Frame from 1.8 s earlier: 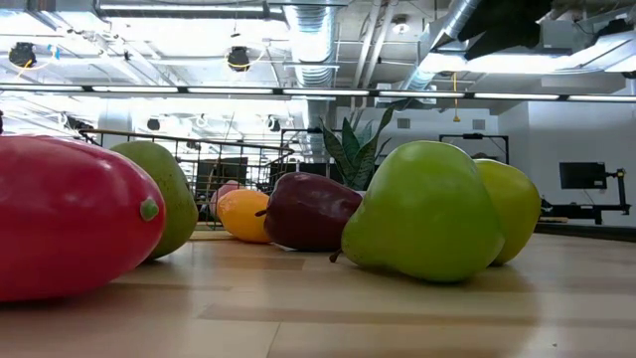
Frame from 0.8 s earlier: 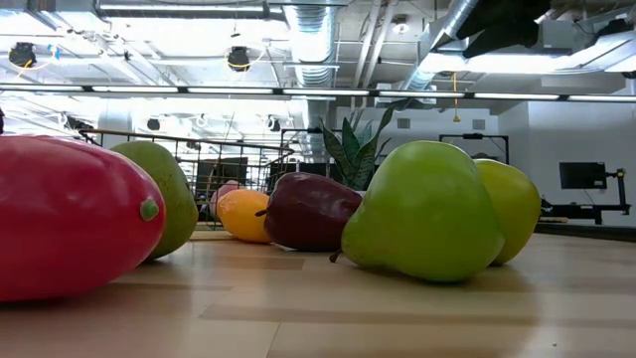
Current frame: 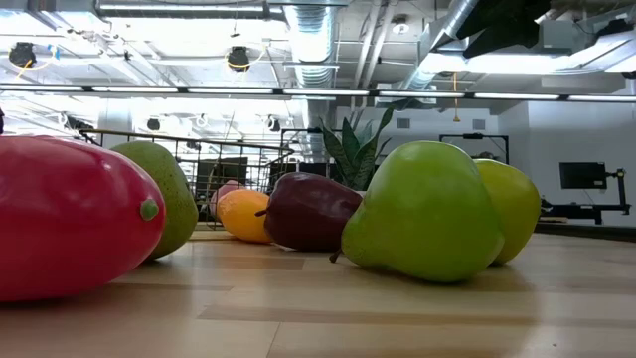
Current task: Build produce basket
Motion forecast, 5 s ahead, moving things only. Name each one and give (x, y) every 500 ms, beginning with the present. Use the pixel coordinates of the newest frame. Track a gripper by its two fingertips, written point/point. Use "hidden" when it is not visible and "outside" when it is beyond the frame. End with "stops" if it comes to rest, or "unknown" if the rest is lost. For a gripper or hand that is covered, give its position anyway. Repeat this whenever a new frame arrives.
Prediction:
red pomegranate: hidden hidden (216, 54) (212, 100) (233, 139) (241, 173) (235, 171) (209, 167) (187, 170) (190, 184) (195, 199)
robot's left gripper: outside outside (184, 83)/(214, 71) (210, 106)/(236, 103) (228, 138)/(248, 141) (236, 173)/(249, 181) (233, 171)/(249, 174) (195, 156)/(228, 157) (170, 168)/(209, 172) (172, 182)/(212, 187) (178, 194)/(217, 199)

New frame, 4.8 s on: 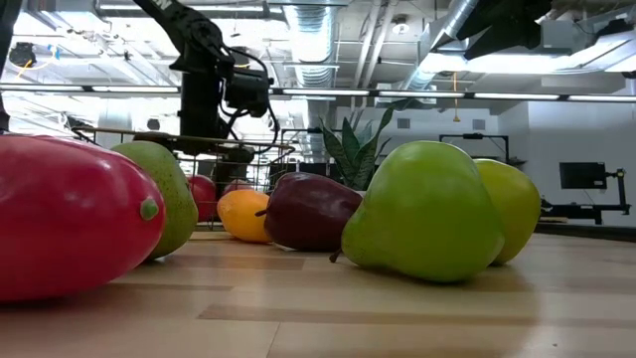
speckled green pear: (129, 201) (129, 201) (129, 201) (129, 201) (129, 201) (129, 201) (129, 201) (129, 201) (131, 201) (149, 203) (180, 198)
red mango: (60, 218) (60, 218) (60, 218) (60, 218) (60, 218) (60, 218) (60, 218) (60, 218) (54, 218) (27, 212) (18, 211)
robot's left gripper: (176, 194)/(215, 199) (178, 194)/(217, 199) (175, 194)/(222, 200) (186, 188)/(232, 191) (191, 162)/(235, 168) (217, 77)/(242, 63) (178, 32)/outside (123, 111)/(77, 57) (131, 179)/(103, 158) (158, 208)/(120, 201) (180, 222)/(164, 223)
robot's right gripper: (458, 38)/(467, 58) (458, 38)/(467, 58) (458, 38)/(467, 58) (458, 38)/(467, 58) (458, 38)/(467, 57) (460, 40)/(468, 59) (460, 41)/(469, 60) (462, 44)/(471, 62) (462, 43)/(471, 63) (462, 43)/(471, 63) (458, 57)/(468, 73)

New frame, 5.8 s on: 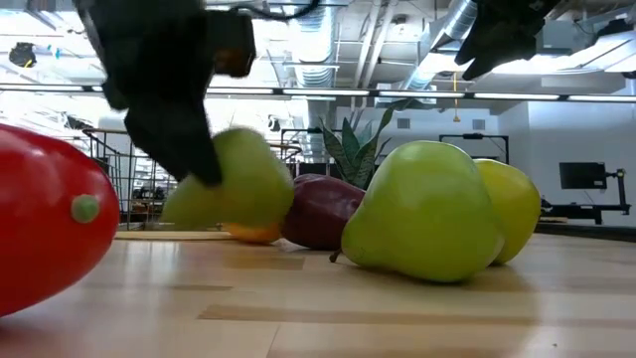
speckled green pear: (232, 182) (236, 175) (238, 197) (233, 196) (231, 196) (231, 196) (231, 196) (232, 196) (249, 114) (264, 40) hidden
robot's left gripper: (207, 196)/(214, 183) (220, 87)/(239, 38) (197, 74)/(216, 29) (224, 120)/(227, 64) (232, 130)/(215, 91) (248, 160)/(225, 141) (262, 199)/(241, 192) (248, 222)/(230, 222) (248, 190)/(259, 166) (268, 9)/outside outside

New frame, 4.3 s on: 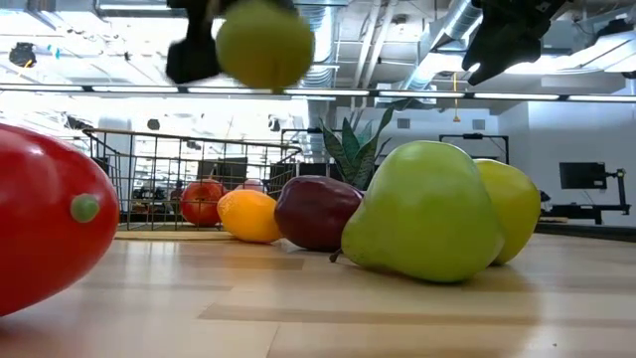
speckled green pear: (264, 40) hidden hidden hidden hidden hidden hidden hidden (187, 38) (160, 89) (210, 113)
robot's left gripper: (263, 79)/(288, 15) outside outside outside outside outside outside outside (157, 79)/(188, 57) (163, 105)/(171, 104) (225, 127)/(222, 121)

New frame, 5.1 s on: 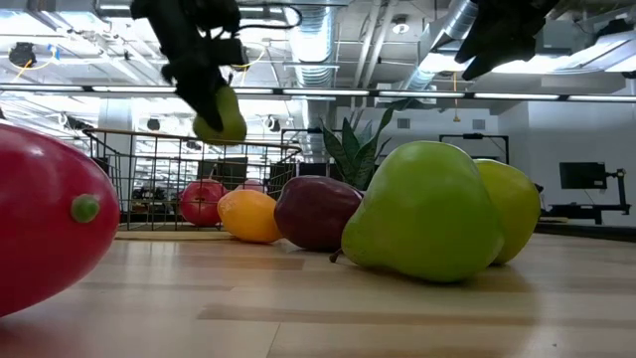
speckled green pear: (220, 117) (221, 158) (221, 161) (230, 169) (236, 168) (235, 168) (236, 179) (238, 184) (240, 189) (247, 193) (251, 195)
robot's left gripper: (230, 132)/(220, 131) (237, 165)/(203, 172) (242, 165)/(202, 174) (253, 175)/(212, 185) (260, 171)/(218, 183) (259, 170)/(217, 183) (261, 184)/(218, 196) (263, 195)/(221, 207) (262, 204)/(220, 214) (276, 198)/(237, 212) (280, 194)/(235, 210)
robot's right gripper: (456, 63)/(465, 79) (452, 68)/(464, 83) (448, 75)/(463, 88) (447, 78)/(463, 90) stops

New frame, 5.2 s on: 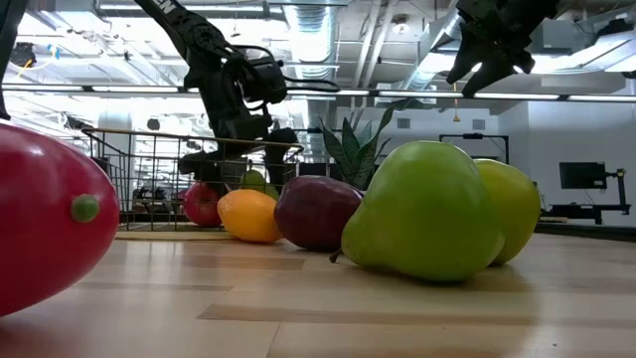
robot's left gripper: (279, 194)/(234, 210) (256, 168)/(217, 183) (250, 82)/(247, 83) (280, 33)/outside (331, 114)/(304, 88) (339, 193)/(303, 183) (335, 220)/(302, 223) (327, 225)/(302, 230) (325, 155)/(311, 142) (320, 26)/outside outside
robot's right gripper: (447, 82)/(464, 93) (447, 81)/(463, 93) (447, 81)/(463, 93) (452, 84)/(467, 96) (457, 81)/(469, 94) (460, 78)/(471, 92) (459, 78)/(470, 92) (458, 77)/(470, 92) (458, 77)/(469, 92) (457, 76)/(469, 91) (454, 73)/(466, 89)

